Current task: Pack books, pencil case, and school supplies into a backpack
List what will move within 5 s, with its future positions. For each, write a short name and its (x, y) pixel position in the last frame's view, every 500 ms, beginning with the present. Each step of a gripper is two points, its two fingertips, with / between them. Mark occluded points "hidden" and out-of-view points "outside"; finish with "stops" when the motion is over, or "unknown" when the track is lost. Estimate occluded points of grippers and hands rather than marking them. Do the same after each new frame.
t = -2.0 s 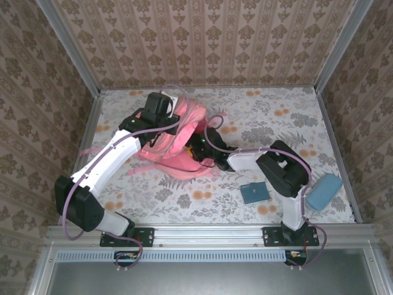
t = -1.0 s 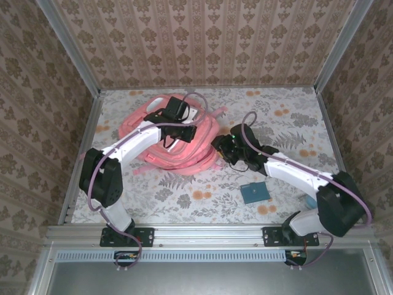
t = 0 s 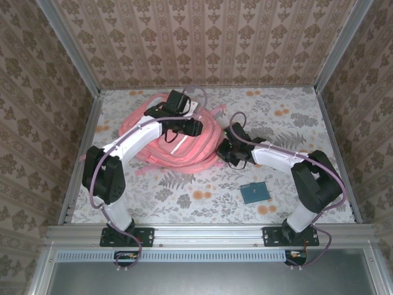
pink backpack: (173, 133) (173, 133) (173, 133) (177, 132) (182, 131) stops
robot's left gripper: (191, 126)/(199, 129) (142, 138)/(158, 132) (132, 157)/(148, 147) (137, 162)/(152, 151) (138, 166)/(153, 154) (137, 165)/(152, 153) (140, 170)/(153, 156) (149, 168)/(156, 157) (155, 166)/(159, 160) (158, 160)/(158, 160) (160, 154)/(160, 154)
robot's right gripper: (218, 153)/(218, 153) (208, 148)/(221, 153) (198, 159)/(209, 163) (221, 147)/(233, 151) (189, 173)/(200, 171) (184, 172)/(192, 171) (184, 167)/(191, 166) (184, 166)/(186, 166) (187, 167)/(187, 167) (191, 164)/(191, 164) (183, 164)/(193, 163)

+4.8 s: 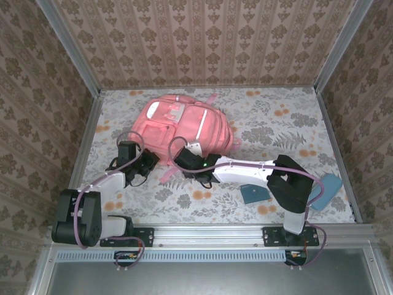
robot's left gripper: (158, 158)/(158, 158) (162, 151)/(162, 151) (163, 150)/(163, 150) (163, 151)/(163, 151) (163, 151)/(163, 151) (162, 151)/(162, 151) (160, 152)/(160, 152) (157, 153)/(157, 153) stops
robot's right gripper: (187, 165)/(195, 164) (186, 163)/(195, 162) (186, 159)/(195, 158) (194, 158)/(197, 157) (190, 158)/(197, 156) (195, 157)/(196, 157) (212, 159)/(213, 158) (208, 159)/(217, 156) (211, 157)/(219, 155) (211, 162)/(218, 159) (214, 159)/(216, 158)

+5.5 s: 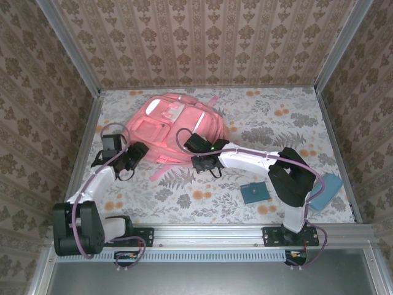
pink backpack: (176, 129) (173, 130) (170, 131) (167, 132) (166, 132) (165, 132) (165, 132) (165, 132) (165, 132) (172, 133) (181, 134)
robot's left gripper: (140, 158)/(146, 149) (150, 168)/(157, 155) (160, 165)/(162, 160) (162, 163)/(162, 163) (156, 164)/(156, 164) (152, 164)/(152, 164) (151, 165)/(152, 164) (151, 165)/(151, 164) (151, 164)/(151, 164) (149, 161)/(150, 161) (150, 153)/(152, 151)
robot's right gripper: (201, 163)/(203, 162) (174, 170)/(176, 169) (174, 171)/(176, 171) (193, 165)/(195, 165) (202, 158)/(211, 156) (189, 158)/(199, 153) (193, 165)/(199, 163) (190, 163)/(196, 160) (200, 157)/(200, 157) (199, 160)/(199, 160) (175, 178)/(175, 178)

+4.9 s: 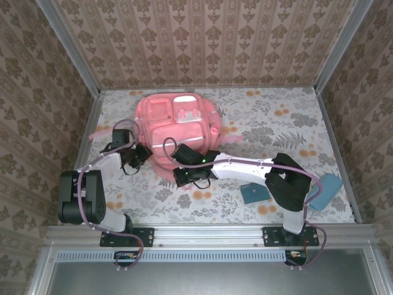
pink backpack: (178, 134) (188, 135) (188, 135) (188, 135) (188, 134) (187, 134) (183, 134) (180, 134) (179, 137) (180, 140) (181, 141)
robot's left gripper: (149, 156)/(151, 154) (147, 153)/(154, 145) (155, 166)/(160, 158) (158, 167)/(158, 165) (157, 167)/(157, 167) (154, 162)/(154, 162) (148, 163)/(148, 163) (141, 162)/(141, 162) (137, 164)/(139, 160) (132, 159)/(142, 148) (153, 146)/(169, 142)
robot's right gripper: (177, 178)/(177, 178) (174, 173)/(174, 173) (174, 173)/(175, 173) (177, 174)/(177, 174) (199, 171)/(199, 171) (214, 160)/(214, 160) (222, 156)/(222, 156) (223, 148)/(224, 148) (218, 145)/(218, 145) (217, 152)/(231, 149) (213, 146)/(226, 146)

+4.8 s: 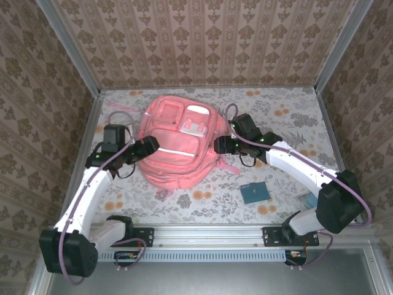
pink backpack: (181, 141) (181, 141) (181, 141) (181, 141) (182, 141) (183, 141) (186, 141) (189, 141) stops
robot's left gripper: (142, 151)/(156, 143) (163, 143)/(176, 141) (174, 137)/(181, 136) (173, 138)/(180, 137) (174, 137)/(180, 137) (176, 136)/(180, 135) (179, 135)/(187, 134) (187, 148)/(188, 148) stops
robot's right gripper: (217, 144)/(231, 143) (206, 143)/(219, 142) (205, 146)/(216, 142) (208, 146)/(213, 144) (211, 144)/(211, 144) (203, 159)/(203, 158) (204, 158)/(204, 158) (206, 153)/(206, 153) (207, 160)/(217, 158) (211, 163)/(216, 162) (213, 162)/(217, 161)

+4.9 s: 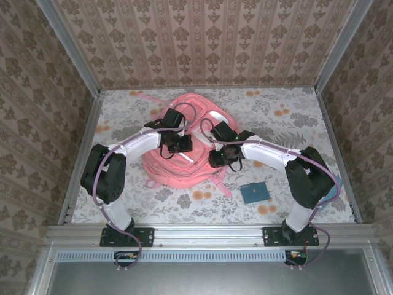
pink backpack: (190, 141) (193, 140) (196, 138) (197, 137) stops
robot's left gripper: (189, 148)/(191, 148) (190, 148)/(191, 148) (195, 145)/(195, 145) (195, 143)/(198, 142) (180, 153)/(189, 150) (186, 169)/(195, 166) (195, 173)/(202, 171) (196, 174)/(203, 173) (197, 174)/(197, 174) (191, 168)/(191, 168) (185, 166)/(185, 166)
robot's right gripper: (212, 162)/(217, 160) (211, 165)/(211, 165) (203, 172)/(203, 172) (199, 171)/(208, 168) (205, 160)/(212, 164) (204, 158)/(208, 161) (205, 158)/(206, 160) (205, 159)/(206, 160) (206, 159)/(206, 159) (210, 155)/(210, 155) (211, 149)/(218, 156)

